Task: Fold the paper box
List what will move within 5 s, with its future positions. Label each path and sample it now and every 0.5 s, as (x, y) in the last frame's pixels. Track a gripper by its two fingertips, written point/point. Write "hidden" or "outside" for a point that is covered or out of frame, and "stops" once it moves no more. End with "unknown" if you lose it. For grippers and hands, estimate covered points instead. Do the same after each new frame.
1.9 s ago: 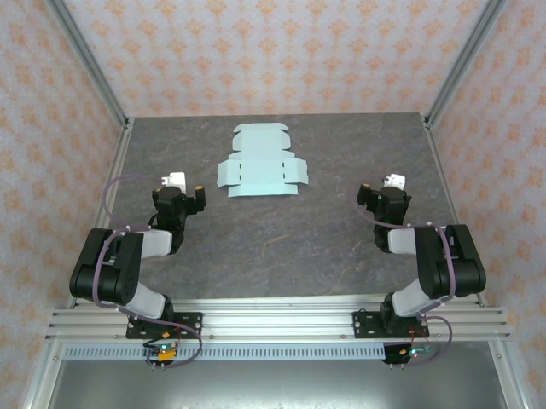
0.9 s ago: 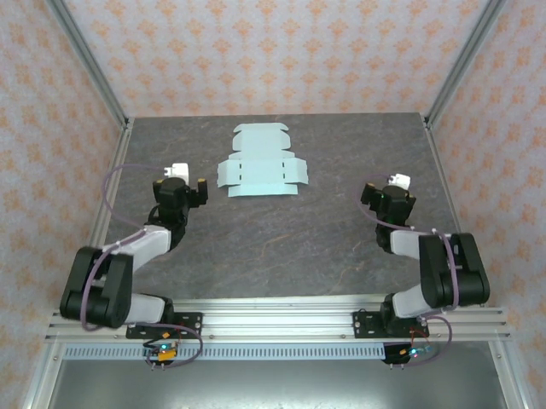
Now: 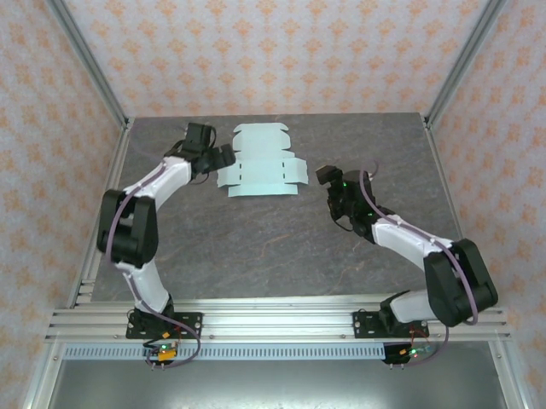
light blue paper box blank: (262, 162) (279, 178) (296, 194) (299, 198) (299, 199) (294, 195) (289, 191) (287, 191) stops
robot's left gripper: (203, 164)/(228, 156) (234, 170)/(251, 164) (279, 218)/(297, 218) (291, 191)/(312, 195) (286, 204)/(306, 209) (284, 202)/(304, 206) (279, 199)/(298, 200) (278, 199)/(297, 199) (277, 198)/(295, 198) (277, 193)/(294, 191) (277, 193)/(294, 191)
robot's right gripper: (320, 173)/(328, 198) (315, 177)/(329, 200) (330, 186)/(339, 209) (340, 194)/(349, 212) (340, 190)/(348, 206) (337, 182)/(343, 195) (333, 181)/(338, 193) (326, 182)/(332, 192) (331, 191)/(342, 204) (331, 185)/(340, 198) (331, 173)/(340, 185)

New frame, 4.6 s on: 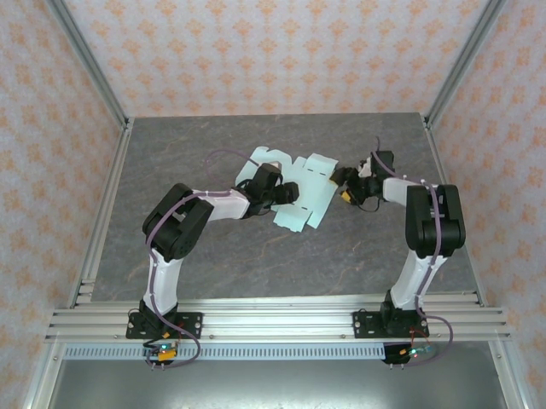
light blue paper box blank: (288, 187) (288, 187) (288, 185) (286, 184) (294, 173) (304, 159) (315, 146) (291, 196) (288, 206) (288, 215) (288, 218)
robot's left gripper: (277, 193)/(294, 191) (277, 193)/(294, 191) (277, 193)/(295, 191) (277, 193)/(295, 191) (276, 195)/(294, 193) (254, 199)/(272, 197) (225, 195)/(248, 189) (183, 193)/(208, 183) (231, 190)/(256, 196) (252, 214)/(266, 247) (272, 216)/(274, 241)
robot's right gripper: (330, 181)/(340, 193) (331, 174)/(341, 187) (329, 169)/(337, 179) (326, 165)/(332, 175) (324, 175)/(324, 176) (337, 159)/(338, 159) (322, 164)/(322, 164) (310, 220)/(310, 220) (305, 223)/(305, 222) (309, 233)/(309, 233) (313, 232)/(313, 231)

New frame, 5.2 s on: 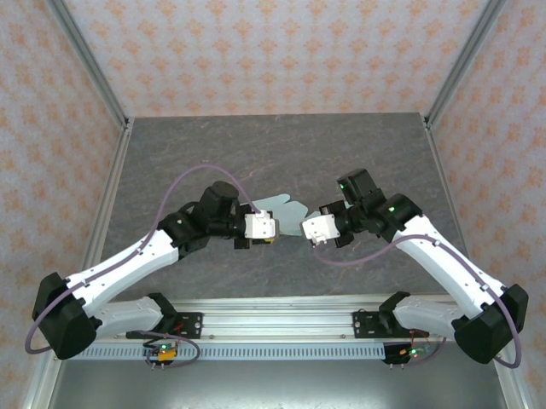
light blue paper box blank: (288, 218) (287, 206) (287, 191) (283, 190) (280, 193) (283, 202) (301, 233) (305, 237) (305, 235) (308, 232) (312, 231)
robot's left gripper: (275, 224)/(275, 234) (274, 223)/(274, 223) (270, 208)/(270, 209) (274, 213)/(274, 213) (274, 216)/(274, 217) (255, 202)/(271, 231) (246, 190)/(269, 213) (254, 214)/(266, 228) (263, 216)/(268, 221) (272, 215)/(272, 216) (278, 218)/(279, 218)
robot's right gripper: (313, 231)/(313, 230) (316, 227)/(316, 209) (339, 169)/(367, 174) (313, 157)/(327, 181) (310, 181)/(314, 186) (312, 178)/(312, 178) (310, 195)/(310, 195) (304, 206)/(304, 206) (302, 203)/(302, 203) (305, 180)/(317, 169) (297, 194)/(308, 211)

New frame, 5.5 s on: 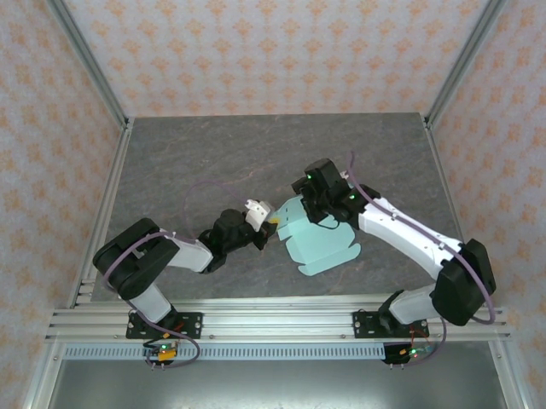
light blue paper box blank: (317, 229) (319, 227) (322, 226) (328, 230) (333, 231) (328, 221) (324, 211) (321, 207) (323, 211) (326, 213) (328, 212)
robot's left gripper: (278, 220)/(278, 220) (277, 220)/(278, 221) (273, 216)/(280, 223) (281, 205)/(289, 212) (286, 210)/(294, 218) (265, 212)/(285, 230) (265, 211)/(281, 229) (280, 210)/(292, 225) (284, 209)/(298, 224) (288, 210)/(302, 224) (292, 212)/(304, 227)
robot's right gripper: (297, 189)/(306, 206) (303, 198)/(304, 200) (304, 198)/(305, 199) (304, 201)/(304, 203) (305, 203)/(306, 205) (301, 190)/(301, 190) (296, 191)/(296, 191) (296, 192)/(296, 192) (300, 194)/(301, 196) (303, 196)/(304, 199) (305, 198)/(306, 201)

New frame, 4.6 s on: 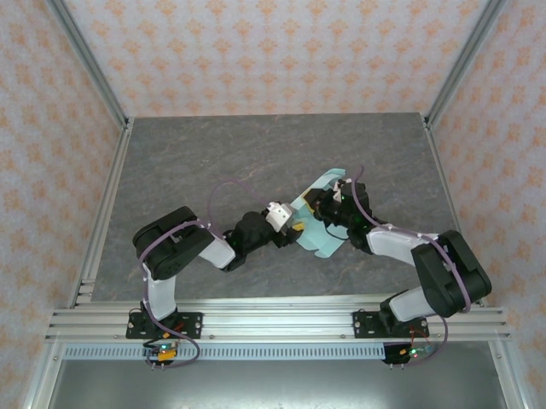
light blue paper box blank: (326, 213) (328, 212) (333, 213) (340, 215) (340, 216) (336, 212) (335, 214) (337, 215) (340, 216) stops
robot's left gripper: (289, 209)/(302, 223) (292, 212)/(305, 227) (297, 207)/(308, 220) (304, 207)/(315, 218) (303, 207)/(314, 218) (298, 213)/(310, 226) (290, 221)/(302, 235) (292, 224)/(303, 237) (303, 215)/(312, 223) (296, 209)/(313, 222) (289, 209)/(307, 221)
robot's right gripper: (303, 195)/(305, 200) (305, 197)/(306, 200) (301, 195)/(301, 197) (309, 194)/(311, 201) (326, 193)/(328, 200) (323, 193)/(323, 194) (324, 197)/(324, 197) (325, 197)/(325, 197) (326, 195)/(326, 195) (330, 200)/(330, 200) (330, 202)/(330, 202)

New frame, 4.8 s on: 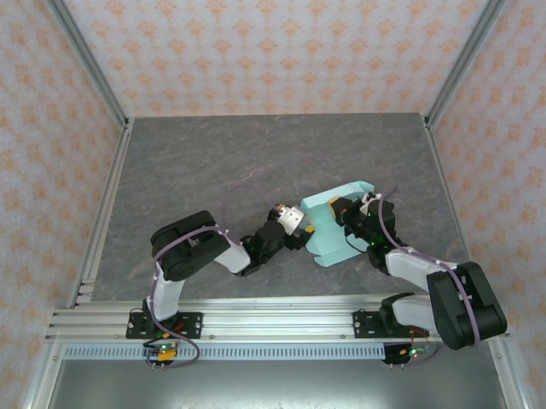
light blue paper box blank: (341, 222) (333, 213) (330, 211) (330, 211) (330, 211) (330, 211) (330, 214) (326, 214) (318, 208) stops
robot's left gripper: (288, 209)/(310, 224) (297, 205)/(312, 216) (277, 190)/(296, 200) (261, 189)/(281, 188) (257, 195)/(277, 194) (257, 195)/(278, 196) (258, 195)/(277, 195) (257, 202)/(276, 203) (259, 200)/(277, 202) (258, 198)/(275, 203) (281, 196)/(292, 200)
robot's right gripper: (330, 202)/(330, 202) (328, 203)/(328, 203) (329, 197)/(330, 202) (322, 164)/(330, 185) (326, 160)/(332, 180) (322, 158)/(327, 175) (320, 175)/(321, 179) (319, 178)/(319, 179) (314, 168)/(314, 169) (311, 171)/(311, 171) (312, 175)/(312, 175)

